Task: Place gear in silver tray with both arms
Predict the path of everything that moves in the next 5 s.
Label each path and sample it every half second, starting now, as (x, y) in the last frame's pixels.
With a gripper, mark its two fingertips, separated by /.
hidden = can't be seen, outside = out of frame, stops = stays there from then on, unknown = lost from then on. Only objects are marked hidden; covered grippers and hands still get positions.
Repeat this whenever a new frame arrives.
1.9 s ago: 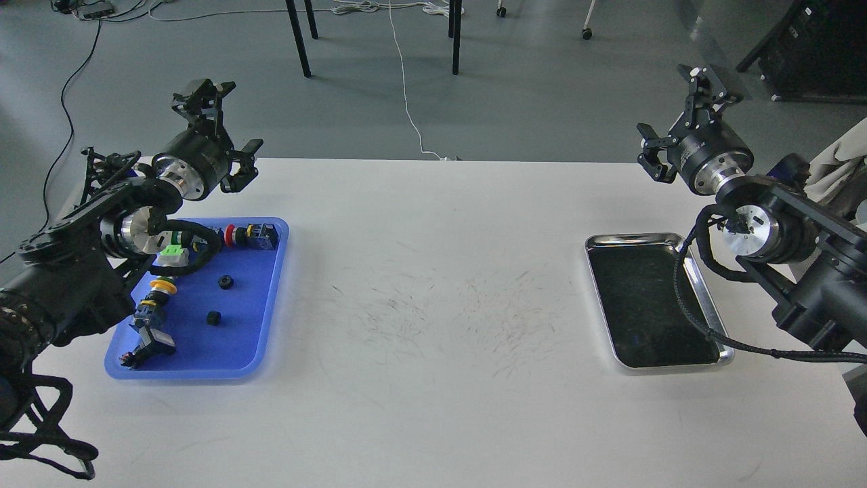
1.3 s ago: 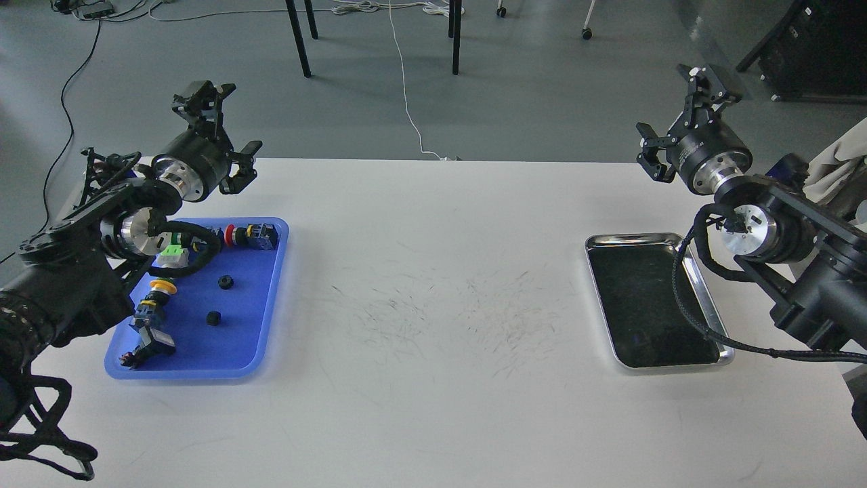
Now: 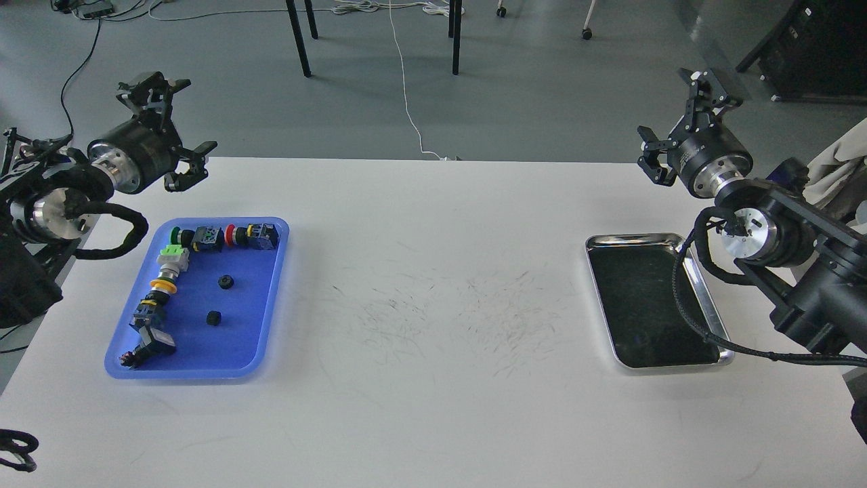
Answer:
robot's left gripper: (184, 79)/(213, 135) (141, 94)/(161, 152) (93, 102)/(95, 158) outside/(4, 90) (50, 64)/(59, 123) (171, 89)/(158, 129) (182, 139)/(155, 165) (222, 191)/(179, 179) (227, 237)/(186, 212) (233, 260)/(195, 236) (236, 274)/(202, 250)
robot's right gripper: (682, 71)/(643, 123) (681, 75)/(642, 127) (680, 81)/(642, 132) (680, 82)/(642, 133) (680, 86)/(643, 137) (679, 89)/(643, 140) (679, 94)/(643, 145) (679, 93)/(643, 144) (685, 88)/(648, 139) stops

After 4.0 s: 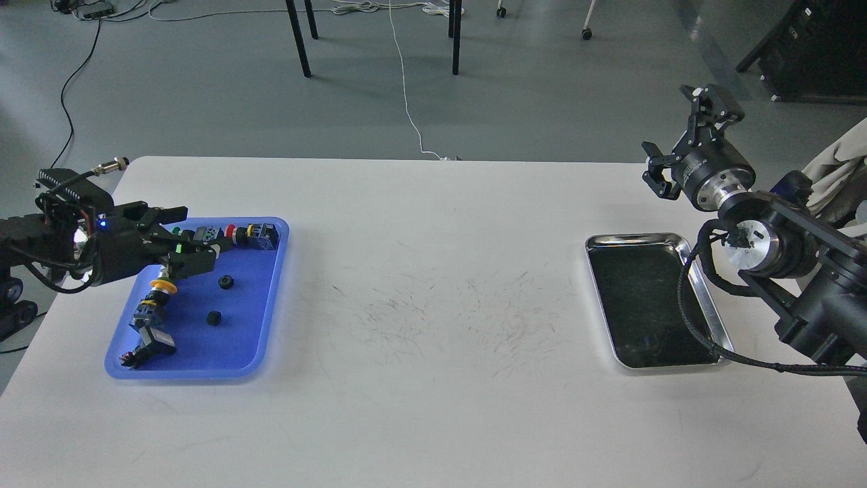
robot's left gripper: (230, 239)/(189, 214) (233, 260)/(196, 236) (228, 276)/(194, 253) (206, 311)/(173, 287) (213, 307)/(186, 286) (227, 319)/(202, 298) (241, 328)/(216, 307) (231, 317)/(206, 297) (222, 309)/(195, 289) (221, 302)/(198, 285) (222, 305)/(204, 292)

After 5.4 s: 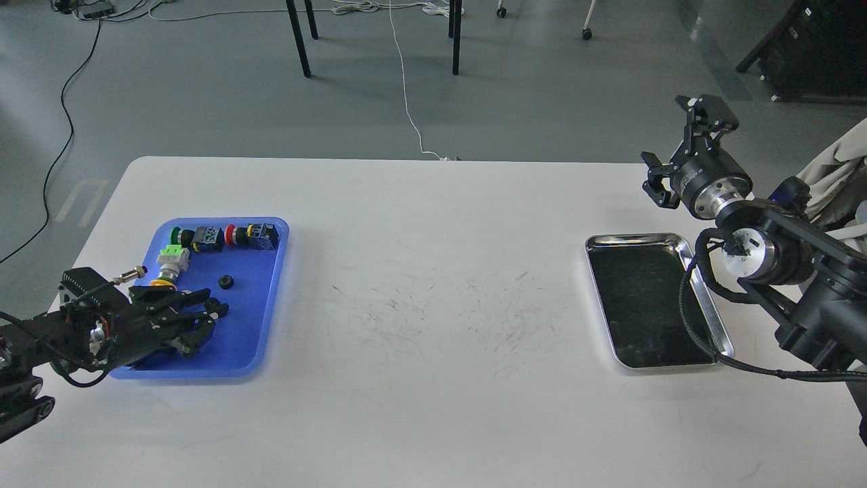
small black gear: (213, 304) (217, 305) (200, 294) (261, 165) (460, 224) (505, 276) (483, 277) (496, 303) (505, 312) (515, 321) (513, 327)
robot's left gripper: (226, 306)/(209, 293) (227, 308)/(220, 302) (201, 299)/(196, 296) (272, 162)/(266, 158) (461, 220)/(457, 215) (513, 276)/(509, 271) (485, 280)/(481, 275) (504, 305)/(500, 299) (526, 317)/(521, 310) (528, 325)/(519, 314) (529, 329)/(515, 313)
robot's right gripper: (680, 98)/(647, 149) (680, 97)/(646, 148) (677, 97)/(644, 148) (680, 89)/(646, 140) (699, 47)/(664, 104) (713, 30)/(672, 88) (715, 30)/(674, 88) (718, 37)/(677, 94) (717, 37)/(677, 94) (707, 41)/(671, 99) (709, 42)/(672, 99)

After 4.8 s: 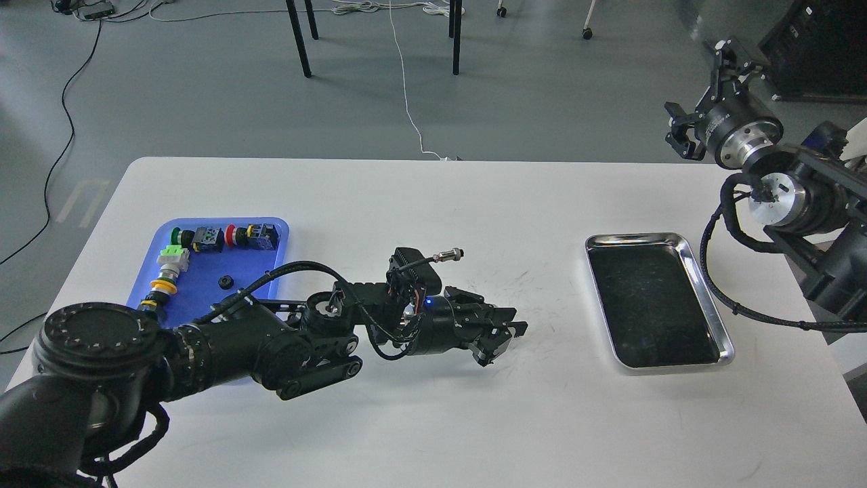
robot's left gripper: (528, 327)/(516, 314) (538, 313)/(517, 293) (552, 231)/(517, 216) (433, 107)/(402, 126) (331, 104)/(308, 134) (285, 122)/(271, 161) (203, 116)/(207, 163) (127, 92)/(147, 143) (82, 65)/(119, 117) (65, 70)/(109, 121) (64, 70)/(108, 121)
robot's right gripper: (707, 42)/(671, 99) (688, 59)/(658, 116) (663, 72)/(648, 130) (643, 71)/(639, 126) (589, 102)/(608, 142) (560, 152)/(597, 162) (516, 221)/(554, 203) (494, 289)/(520, 251) (512, 320)/(530, 278) (520, 343)/(531, 306) (513, 349)/(523, 316)

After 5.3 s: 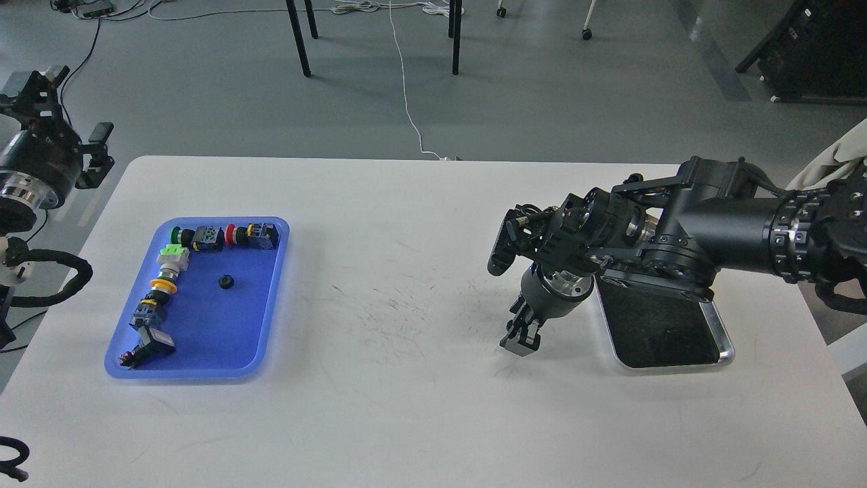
small black gear: (513, 327) (513, 327) (513, 327) (513, 327) (516, 324) (565, 257) (646, 223) (687, 246) (669, 267) (650, 273) (637, 275)
robot's left gripper: (57, 69)/(102, 120) (55, 69)/(101, 120) (55, 74)/(100, 125) (56, 76)/(101, 126) (56, 80)/(100, 130) (56, 83)/(100, 132) (57, 83)/(100, 133) (33, 79)/(79, 130) (4, 75)/(53, 127) outside/(45, 125) outside/(39, 124)
robot's right gripper: (510, 348)/(520, 317) (511, 345)/(519, 320) (512, 340)/(518, 322) (514, 339)/(519, 325) (514, 335)/(516, 330) (542, 271)/(542, 270) (657, 204)/(657, 203) (700, 245)/(700, 244) (670, 264)/(670, 263) (644, 272)/(644, 271) (632, 279)/(649, 261)

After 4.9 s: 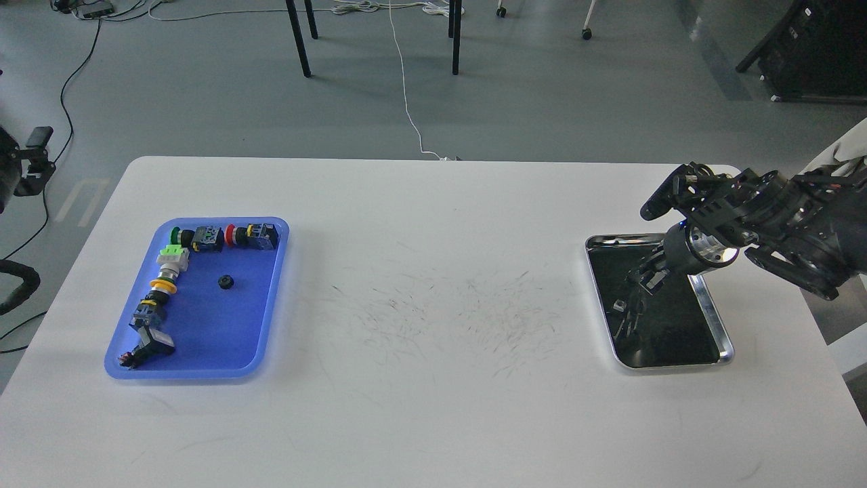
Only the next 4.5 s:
robot's left gripper: outside/(40, 124) outside/(35, 131) outside/(44, 142) (68, 110)/(104, 160) (129, 119)/(157, 167) (152, 55)/(181, 109) (257, 51)/(278, 105) (274, 98)/(253, 133) (259, 133)/(227, 152) (252, 215)/(211, 195)
robot's right gripper: (634, 281)/(649, 263) (608, 205)/(643, 184) (655, 24)/(695, 32) outside/(781, 35) (788, 33)/(749, 90) (772, 45)/(717, 99) (774, 53)/(719, 106) (763, 56)/(709, 109) stops

